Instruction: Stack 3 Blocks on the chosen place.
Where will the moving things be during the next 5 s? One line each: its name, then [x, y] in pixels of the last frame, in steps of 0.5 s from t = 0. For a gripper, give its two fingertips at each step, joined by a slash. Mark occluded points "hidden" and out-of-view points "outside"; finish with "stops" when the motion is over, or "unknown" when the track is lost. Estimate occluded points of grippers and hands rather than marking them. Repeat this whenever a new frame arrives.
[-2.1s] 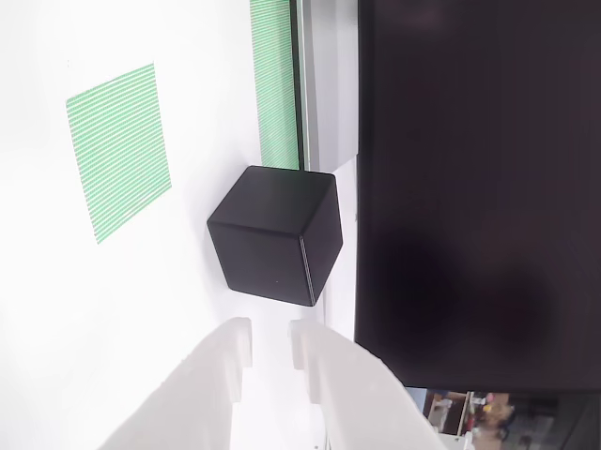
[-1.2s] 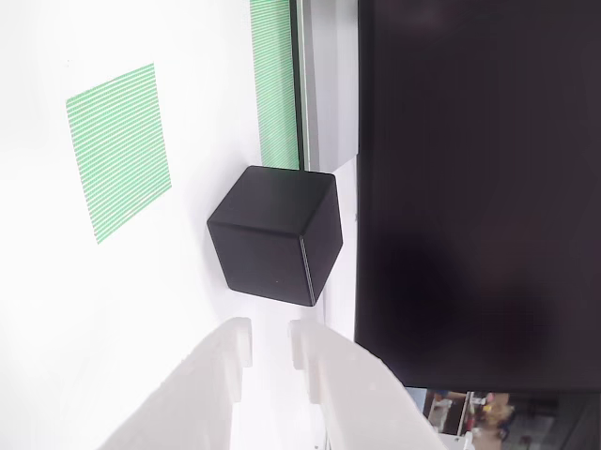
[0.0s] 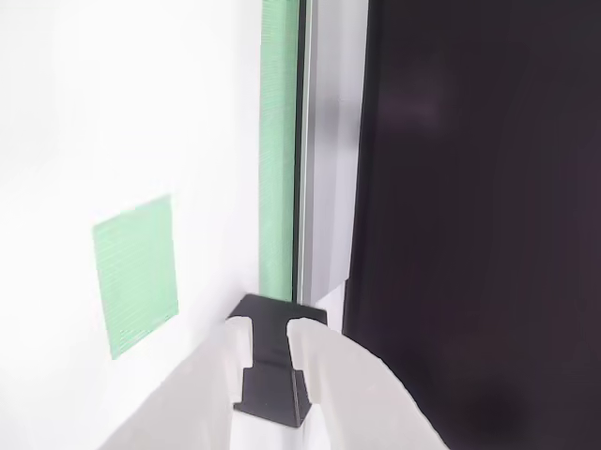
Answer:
black cube with seam: hidden [13, 5] [7, 25] [109, 65] [283, 120] [420, 202] [421, 271] [399, 279] [377, 287] [368, 290] [368, 291]
smooth black cube: [270, 359] [268, 427] [241, 431] [172, 433] [74, 433] [3, 433] hidden hidden hidden hidden [515, 394]
white two-finger gripper: [246, 318]/[293, 320] [246, 318]/[318, 316] [246, 317]/[392, 311] [246, 317]/[460, 313] [246, 316]/[523, 320] [246, 316]/[573, 325] [246, 316]/[564, 324] [245, 316]/[539, 320] [244, 317]/[514, 316] [244, 317]/[504, 314] [244, 317]/[504, 314]

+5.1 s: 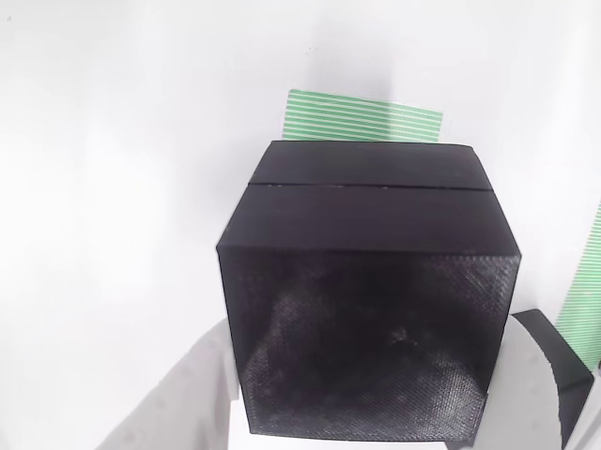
black cube with seam: [368, 291] [368, 291] [368, 293] [368, 295] [370, 295] [366, 278] [399, 215] [488, 194] hidden hidden hidden
scuffed black cube: hidden hidden hidden hidden hidden hidden hidden [99, 55] [318, 171] [390, 268] [396, 320]
smooth black cube: [515, 394] [568, 386] [568, 395] [568, 405] [574, 410] [545, 401] [444, 360] [490, 340] hidden hidden hidden
white two-finger gripper: [244, 317]/[504, 314] [244, 317]/[504, 314] [244, 317]/[504, 315] [244, 317]/[504, 315] [244, 317]/[514, 317] [245, 317]/[544, 321] [246, 317]/[544, 321] [246, 318]/[544, 321] [246, 318]/[542, 321] [246, 318]/[542, 321] [245, 317]/[528, 318]

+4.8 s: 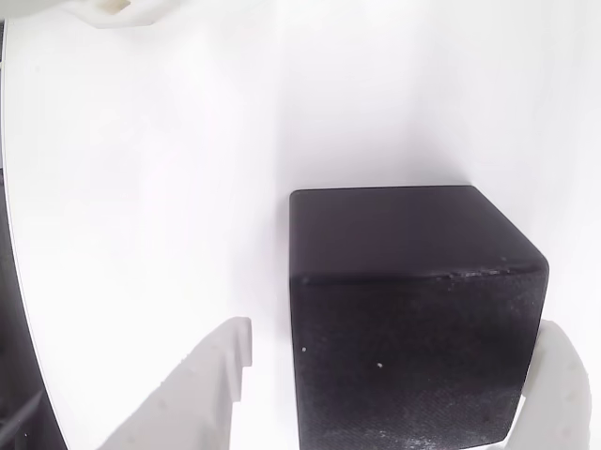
black cube with seam: hidden hidden hidden [304, 133] [327, 138] [327, 175] [333, 183] [340, 193] [348, 206] [341, 200] hidden
scuffed black cube: [413, 319] [370, 323] [369, 314] [369, 314] [369, 314] [369, 314] [369, 314] [371, 314] [376, 315] [378, 263] [420, 83]
smooth black cube: hidden hidden hidden hidden hidden hidden hidden hidden [433, 378] [428, 345] [470, 207]
white two-finger gripper: [246, 318]/[542, 321] [243, 316]/[507, 314] [243, 317]/[507, 314] [243, 317]/[507, 314] [243, 317]/[507, 314] [243, 317]/[507, 314] [243, 317]/[507, 314] [244, 317]/[511, 315] [246, 317]/[532, 318] [246, 317]/[546, 321] [246, 317]/[546, 321]

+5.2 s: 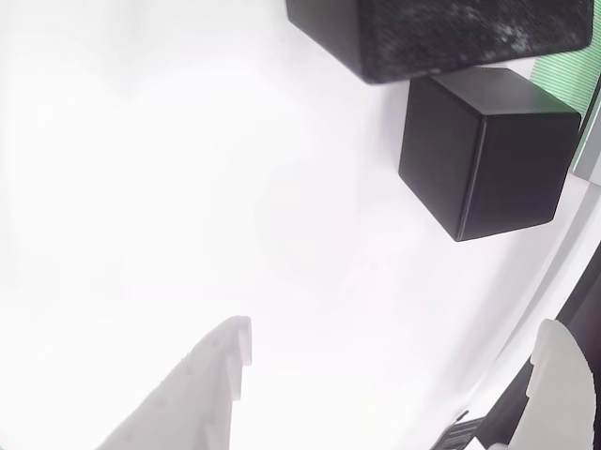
black cube with seam: hidden hidden hidden hidden [66, 75] [93, 39] [118, 15] [96, 7] [118, 32] [182, 72] [246, 111]
scuffed black cube: [437, 11] [272, 46] [164, 150] [69, 249] [9, 208] [8, 84] [15, 35] [36, 31] [99, 59] [183, 102] [267, 145]
smooth black cube: [486, 152] [432, 204] [414, 280] [388, 325] [372, 344] [369, 335] [364, 325] stops
white two-finger gripper: [246, 317]/[547, 321] [246, 317]/[547, 321] [246, 318]/[547, 322] [246, 320]/[537, 322] [247, 320]/[520, 319] [245, 318]/[511, 316] [244, 317]/[497, 314] stops

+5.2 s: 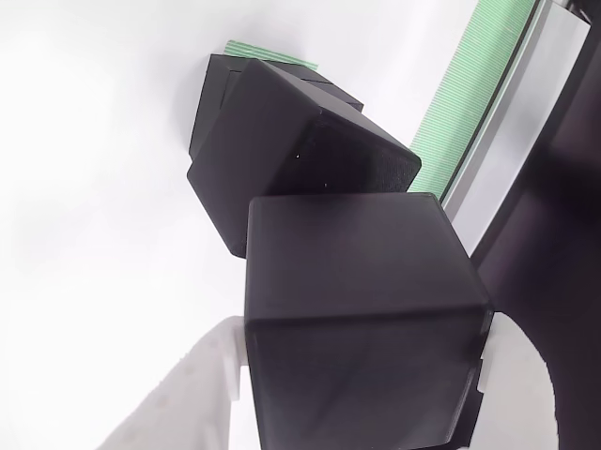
black cube with seam: [271, 127] [263, 125] [255, 122] [252, 122] [251, 125] [251, 127] [145, 89] [74, 118] [114, 174] [142, 187] [143, 187]
scuffed black cube: [300, 162] [297, 160] [293, 158] [291, 160] [290, 163] [289, 165] [186, 103] [128, 113] [206, 173] [255, 190] [257, 190]
smooth black cube: [364, 325] [364, 325] [364, 325] [364, 325] [355, 292] [354, 257] [264, 153] [253, 116] [384, 166] [450, 188] [453, 188]
white two-finger gripper: [244, 317]/[497, 314] [244, 317]/[497, 314] [244, 317]/[497, 314] [244, 317]/[497, 314] [245, 317]/[498, 313] [246, 317]/[504, 314] [246, 317]/[382, 317] [246, 318]/[295, 319] stops

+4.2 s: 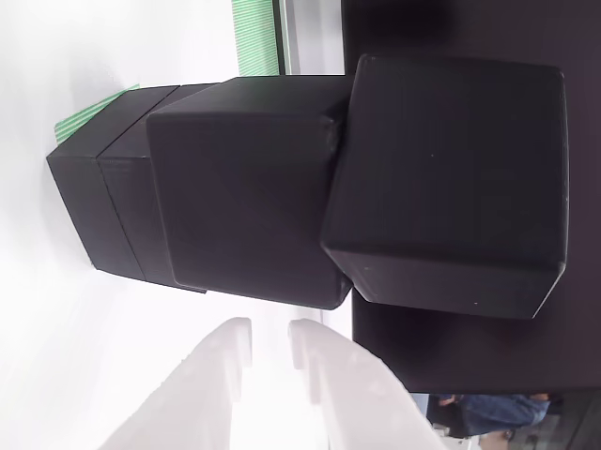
scuffed black cube: [254, 190] [256, 190] [257, 190] [258, 190] [258, 190] [261, 199] stops
smooth black cube: [449, 188] [451, 188] [454, 188] [454, 188] [454, 188] [456, 197] stops

